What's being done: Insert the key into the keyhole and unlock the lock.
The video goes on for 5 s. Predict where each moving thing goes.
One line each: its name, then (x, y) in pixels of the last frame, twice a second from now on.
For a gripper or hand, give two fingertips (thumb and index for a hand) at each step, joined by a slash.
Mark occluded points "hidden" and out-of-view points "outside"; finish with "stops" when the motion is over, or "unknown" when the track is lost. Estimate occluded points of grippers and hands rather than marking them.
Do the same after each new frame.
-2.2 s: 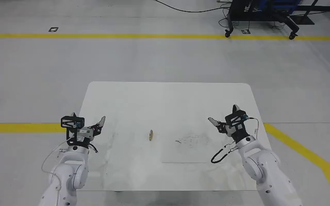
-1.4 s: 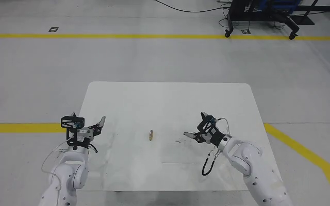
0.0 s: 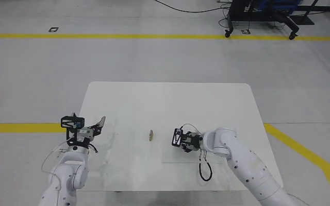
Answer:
small metal key: hidden hidden (176, 133) (175, 131) (173, 118) (168, 116) (161, 119) (160, 119) (160, 118) stops
robot's left gripper: (74, 114)/(108, 118) (74, 114)/(108, 118) (74, 114)/(108, 118) (74, 114)/(108, 118) (74, 114)/(108, 118) (113, 109)/(131, 118) (146, 116)/(138, 115) (154, 113)/(150, 120) (160, 116)/(161, 121) (160, 116)/(160, 117) (161, 117)/(161, 117)
robot's right gripper: (177, 147)/(179, 135) (177, 137)/(177, 137) (175, 133)/(175, 132) (173, 129)/(173, 129) (175, 110)/(175, 110) (171, 110)/(171, 110) (163, 117)/(163, 117) (162, 115)/(162, 115) stops

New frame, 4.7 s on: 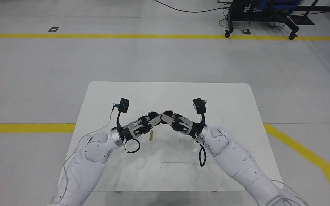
small metal key: (160, 117) (160, 116) (158, 114) (151, 107) (154, 118) (159, 131) (164, 144) (163, 143) (164, 141) (176, 130) (195, 114)
robot's left gripper: (160, 117)/(161, 118) (161, 117)/(161, 117) (160, 116)/(160, 116) (151, 111)/(151, 111) (146, 106)/(146, 106) (153, 139)/(153, 139) (163, 149)/(163, 149) (164, 147)/(164, 147) (163, 144)/(163, 144) (159, 136)/(165, 145) (156, 133)/(164, 148)
robot's right gripper: (161, 115)/(161, 115) (161, 116)/(161, 115) (162, 116)/(162, 116) (165, 125)/(164, 111) (167, 128)/(165, 111) (172, 147)/(172, 125) (167, 143)/(167, 136) (165, 144)/(164, 138) (163, 142)/(163, 142) (171, 135)/(171, 135) (210, 103)/(210, 103)

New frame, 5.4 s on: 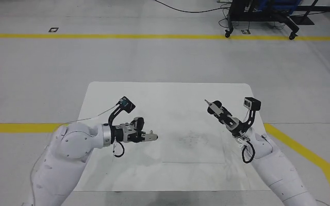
small metal key: (208, 102) (208, 102) (208, 102) (208, 102) (208, 102) (208, 102) (208, 102) (208, 102) (208, 102) (208, 102) (201, 98)
brass padlock: (151, 135) (151, 135) (151, 135) (151, 135) (152, 135) (153, 133) (153, 132) (153, 131) (149, 129) (147, 125) (152, 122)
robot's left gripper: (143, 123)/(158, 138) (130, 123)/(155, 142) (142, 125)/(164, 141) (147, 129)/(157, 136) (152, 133)/(152, 133) (152, 132)/(152, 133) (152, 130)/(152, 130) (152, 129)/(152, 129) (147, 127)/(147, 127) (148, 120)/(148, 120) (153, 122)/(153, 121)

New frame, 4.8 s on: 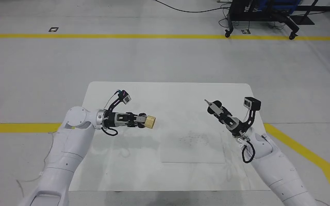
small metal key: (208, 102) (190, 92) (180, 88) (169, 93) (165, 102) (172, 103) (174, 115) (176, 118) stops
brass padlock: (148, 122) (159, 123) (164, 121) (164, 118) (160, 116) (157, 113) (169, 103) (170, 103) (170, 103) (170, 102) (172, 98)
robot's left gripper: (148, 120)/(148, 120) (161, 123)/(161, 123) (164, 121)/(164, 120) (164, 118)/(164, 118) (163, 113)/(163, 113) (162, 111)/(162, 111) (175, 99)/(175, 99) (174, 99)/(174, 98) (174, 99)/(174, 98) (174, 99)/(174, 98) (174, 94)/(174, 94)
robot's right gripper: (210, 104)/(210, 104) (193, 92)/(193, 92) (183, 89)/(183, 89) (171, 94)/(171, 94) (166, 105)/(166, 105) (174, 101)/(174, 101) (178, 119)/(178, 119) (178, 119)/(178, 119) (178, 119)/(178, 119) (178, 119)/(178, 119) (180, 116)/(180, 117)

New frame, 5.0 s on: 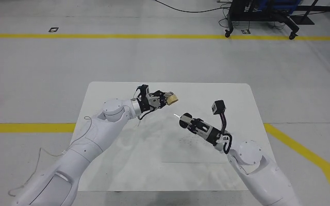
small metal key: (177, 116) (181, 112) (180, 108) (179, 106) (176, 108) (176, 110) (176, 111) (178, 110) (176, 113) (175, 117) (176, 119)
brass padlock: (172, 98) (172, 100) (174, 100) (173, 99) (172, 98) (173, 101) (174, 103) (174, 103) (173, 103) (173, 105) (174, 108)
robot's left gripper: (174, 94)/(174, 94) (174, 96)/(174, 96) (176, 95)/(176, 94) (175, 95)/(175, 95) (171, 92)/(171, 92) (174, 96)/(174, 96) (175, 98)/(176, 98) (176, 99)/(176, 98) (175, 99)/(175, 99) (176, 102)/(176, 102) (177, 104)/(177, 103)
robot's right gripper: (180, 116)/(180, 117) (184, 115)/(184, 115) (183, 108)/(183, 108) (180, 107)/(180, 107) (176, 112)/(176, 112) (176, 114)/(176, 115) (177, 113)/(177, 113) (177, 112)/(178, 112) (176, 113)/(176, 113) (175, 126)/(175, 126) (175, 123)/(175, 123)

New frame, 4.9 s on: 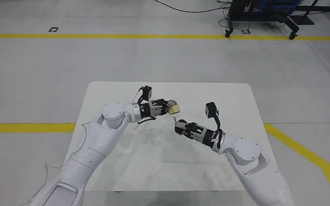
small metal key: (175, 120) (177, 117) (179, 114) (180, 112) (179, 109) (179, 107) (177, 106) stops
human hand: outside outside outside outside outside (201, 24)/(200, 27) (212, 28)/(212, 32) outside outside outside outside
robot's left gripper: (177, 104)/(177, 103) (177, 104)/(178, 104) (178, 104)/(178, 104) (177, 102)/(177, 102) (173, 97)/(173, 97) (172, 99)/(172, 99) (176, 104)/(176, 104) (176, 102)/(176, 101) stops
robot's right gripper: (175, 123)/(175, 123) (177, 119)/(177, 120) (178, 117)/(178, 118) (180, 111)/(180, 112) (183, 102)/(183, 120) (202, 93)/(186, 113) (180, 103)/(180, 103) (180, 102)/(180, 102) (176, 108)/(171, 120) (176, 104)/(172, 114) (176, 106)/(176, 107)

